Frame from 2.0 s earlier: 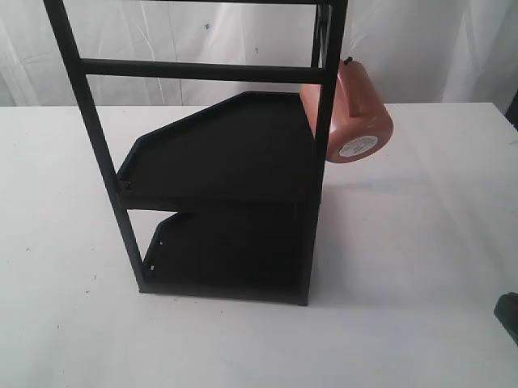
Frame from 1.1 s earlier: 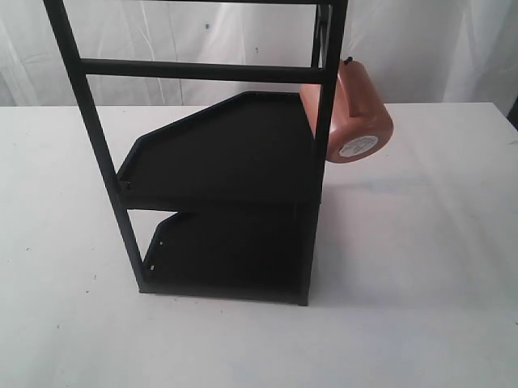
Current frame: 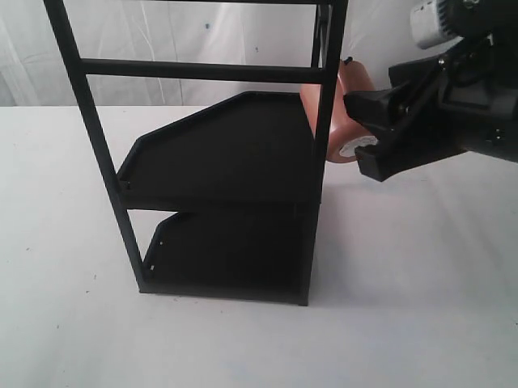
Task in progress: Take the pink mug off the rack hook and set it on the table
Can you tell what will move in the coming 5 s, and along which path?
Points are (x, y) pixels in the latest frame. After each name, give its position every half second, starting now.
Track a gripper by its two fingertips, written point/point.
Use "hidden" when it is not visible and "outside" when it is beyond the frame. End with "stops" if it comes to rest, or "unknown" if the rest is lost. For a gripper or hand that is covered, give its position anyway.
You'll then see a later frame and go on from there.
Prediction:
pink mug: (346, 113) (346, 113) (346, 113) (347, 112) (348, 111) (347, 112) (344, 113) (344, 112) (342, 110) (344, 100) (345, 90)
robot's right gripper: (351, 105)/(395, 76) (338, 92)/(380, 66) (328, 99)/(368, 75) (333, 93)/(354, 80) (338, 88)/(350, 80) (337, 88)/(351, 79) (328, 91)/(355, 75) (328, 86)/(350, 73) (326, 90)/(345, 79) (331, 84)/(341, 78) (334, 74)/(345, 67)

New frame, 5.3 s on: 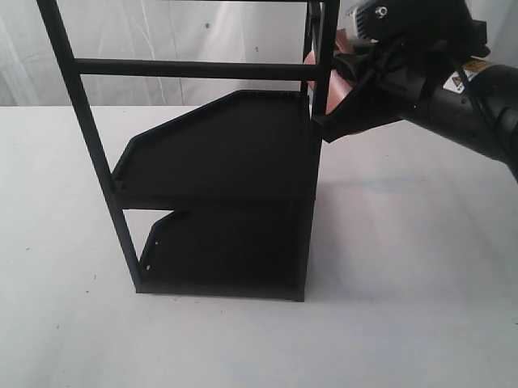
pink mug: (346, 84) (361, 74) (395, 95) (426, 143) (414, 166) (397, 190) (370, 209) (368, 209) (367, 209) (371, 211) (401, 222)
robot's right gripper: (339, 62)/(349, 55) (353, 52)/(364, 45) (395, 69)/(407, 63) (442, 124)/(455, 120) (430, 184)/(442, 178) (397, 174)/(408, 169) (371, 203)/(381, 198) (380, 226)/(389, 223) (384, 241)/(393, 237) (358, 210)/(366, 206) (367, 237)/(373, 235)

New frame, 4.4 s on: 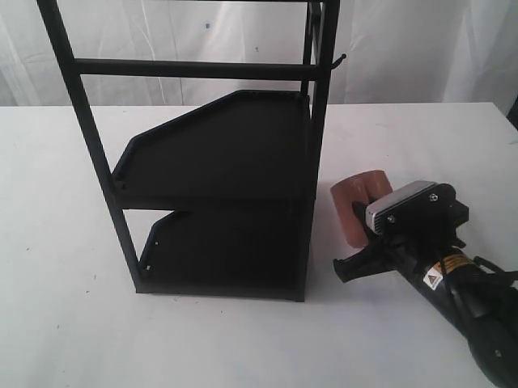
pink mug: (365, 209) (395, 220) (413, 228) (409, 229) (408, 229) (411, 230) stops
robot's right gripper: (360, 206)/(368, 202) (366, 238)/(372, 235) (366, 240)/(372, 237) (367, 257)/(373, 253) (359, 274)/(387, 254) (360, 258)/(388, 239) (374, 282)/(404, 261) (405, 254)/(442, 240) (469, 165)/(469, 165) (513, 139)/(513, 139) (514, 138)/(514, 138)

